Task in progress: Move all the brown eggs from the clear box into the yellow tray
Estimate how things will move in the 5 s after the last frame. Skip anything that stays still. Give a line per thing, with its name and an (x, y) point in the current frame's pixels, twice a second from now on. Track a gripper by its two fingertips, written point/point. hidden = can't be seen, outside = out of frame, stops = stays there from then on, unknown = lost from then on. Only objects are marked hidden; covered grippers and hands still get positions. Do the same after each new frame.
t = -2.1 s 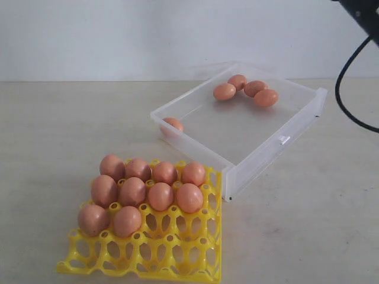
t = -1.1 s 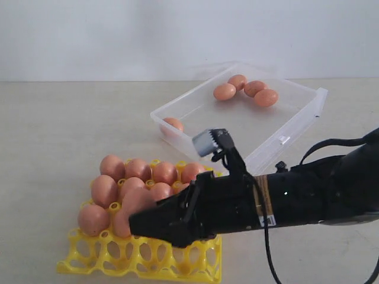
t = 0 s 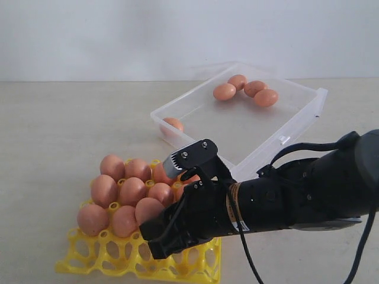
brown egg: (150, 214) (151, 221) stops
robot's right gripper: (144, 232)/(163, 217) (141, 234)/(165, 215) (229, 134)/(262, 121) outside (367, 37)/outside (274, 71)/(284, 70) (236, 80)/(249, 56) (241, 100)/(245, 74) (267, 99)/(275, 75) (265, 112)/(270, 89) (259, 112)/(264, 89)

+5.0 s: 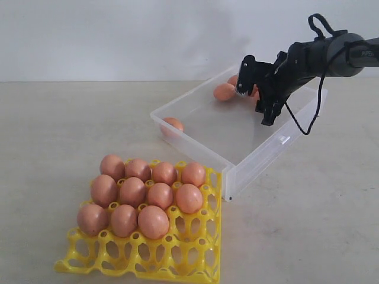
brown egg: (266, 98) (263, 99) (223, 104) (245, 54) (280, 50) (301, 47) hidden (203, 101) (182, 161) (181, 194) (185, 207)
robot's right gripper: (259, 112)/(264, 89) (256, 109)/(265, 94) (210, 98)/(225, 99) (227, 48)/(246, 48) (260, 86)/(275, 58) (275, 25)/(301, 5) outside (209, 52)/(216, 69) (157, 180)/(175, 172) (165, 209)/(183, 193) (176, 222)/(191, 202)

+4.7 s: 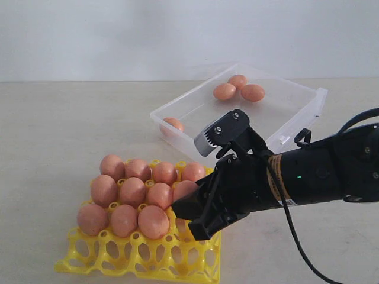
brown egg: (187, 196) (185, 214) (184, 217) (184, 221) (184, 224) (187, 226) stops
robot's right gripper: (176, 209)/(192, 191) (175, 227)/(189, 207) (172, 236)/(187, 216) (168, 240)/(188, 212) (164, 233)/(188, 208) (171, 98)/(203, 82) (202, 61)/(232, 50) (216, 129)/(239, 119) (183, 106)/(204, 99) (174, 112)/(191, 108) (170, 104)/(187, 100)

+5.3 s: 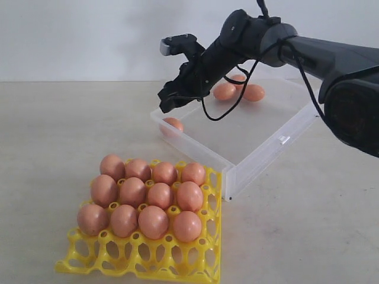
brown egg: (172, 127) (180, 125) (229, 104) (278, 83) (225, 116) (147, 161) (69, 207) (59, 229) (66, 239) (74, 242) hidden
robot's right gripper: (163, 108)/(180, 102) (168, 130)/(184, 122) (192, 112)/(207, 110) (255, 81)/(279, 80) (177, 55)/(195, 61) (34, 196)/(58, 181) (36, 226)/(62, 208) (36, 247)/(59, 227) (50, 259)/(70, 236) (52, 258)/(73, 234) (53, 258)/(74, 234)

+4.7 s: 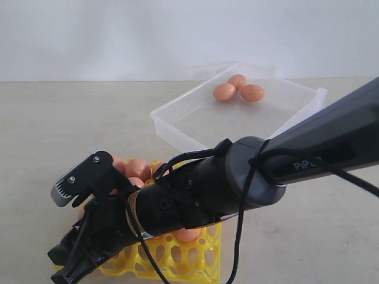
robot's right gripper: (52, 258)/(74, 234) (53, 258)/(74, 234) (53, 258)/(74, 234) (49, 266)/(79, 229) (47, 225)/(76, 184) (102, 128)/(103, 127) (258, 71)/(259, 71) (236, 57)/(236, 57) (232, 82)/(235, 80) (243, 95)/(252, 82) (241, 96)/(247, 82)

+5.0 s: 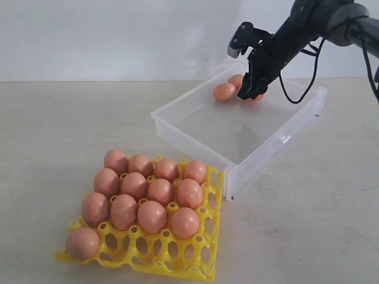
brown egg: (82, 243) (82, 243) (82, 243) (82, 243) (82, 243) (82, 243) (82, 243) (82, 243) (83, 242) (82, 235) (79, 230)
brown egg: (252, 92) (254, 92) (255, 92) (259, 92) (248, 80) hidden (124, 153) (110, 198) (105, 235) (105, 236) (102, 239)
robot's right gripper: (241, 96)/(247, 82) (242, 74)/(249, 57) (249, 102)/(256, 87) (252, 96)/(264, 88) (231, 85)/(246, 83) (217, 114)/(241, 109) (95, 196)/(116, 179) (100, 234)/(118, 213) (96, 257)/(114, 235) (96, 252)/(117, 228) (92, 246)/(113, 221)

